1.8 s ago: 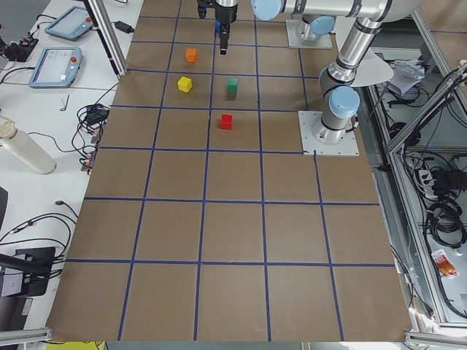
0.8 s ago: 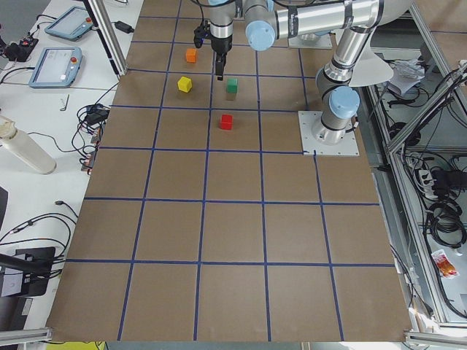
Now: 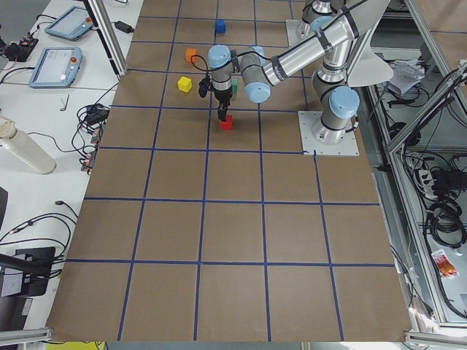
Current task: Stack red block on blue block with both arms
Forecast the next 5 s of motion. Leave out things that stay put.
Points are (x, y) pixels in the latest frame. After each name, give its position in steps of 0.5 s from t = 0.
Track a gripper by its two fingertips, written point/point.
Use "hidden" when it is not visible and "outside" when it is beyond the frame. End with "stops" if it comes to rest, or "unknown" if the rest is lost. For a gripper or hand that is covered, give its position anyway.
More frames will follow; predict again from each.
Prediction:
red block: (226, 122) (225, 123) (223, 121) (217, 92) (211, 63) (216, 57) (220, 57) (223, 61) stops
robot's left gripper: (225, 122)/(228, 107) (228, 128)/(231, 115) (226, 127)/(228, 118) (214, 101)/(216, 94) (212, 67)/(214, 59) (216, 58)/(218, 50) (222, 60)/(223, 53) (223, 61)/(225, 52) (220, 59)/(221, 46) (211, 64)/(212, 50) (212, 66)/(213, 51)
robot's right gripper: outside outside outside outside outside outside outside outside outside (223, 11)/(225, 1) (223, 41)/(225, 31)

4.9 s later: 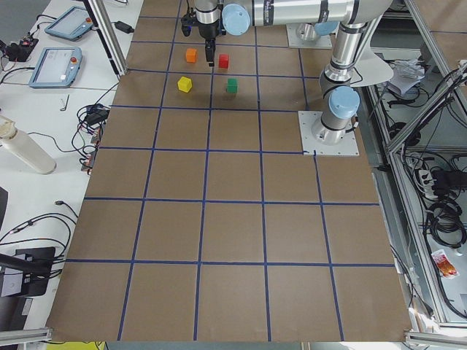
red block: (223, 61) (223, 61) (223, 59) (221, 52) (220, 47) hidden hidden hidden hidden hidden hidden
robot's right gripper: (224, 35)/(225, 25) (223, 57)/(226, 47) (222, 64)/(224, 54) (222, 66)/(223, 59) (217, 42)/(218, 36) (219, 17)/(218, 11) (221, 14)/(219, 9) (222, 17)/(219, 12) (223, 20)/(220, 15) stops

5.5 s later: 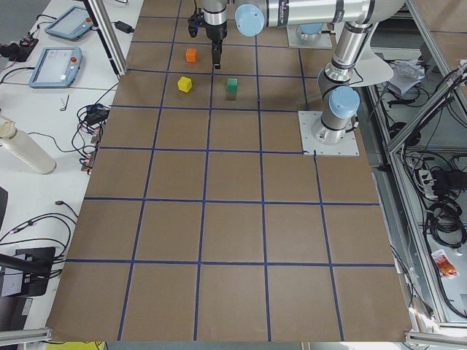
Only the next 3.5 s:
robot's right gripper: (218, 22)/(216, 17) (218, 22)/(216, 16) (219, 22)/(216, 17) (219, 23)/(216, 17) (218, 16)/(214, 6) outside outside outside

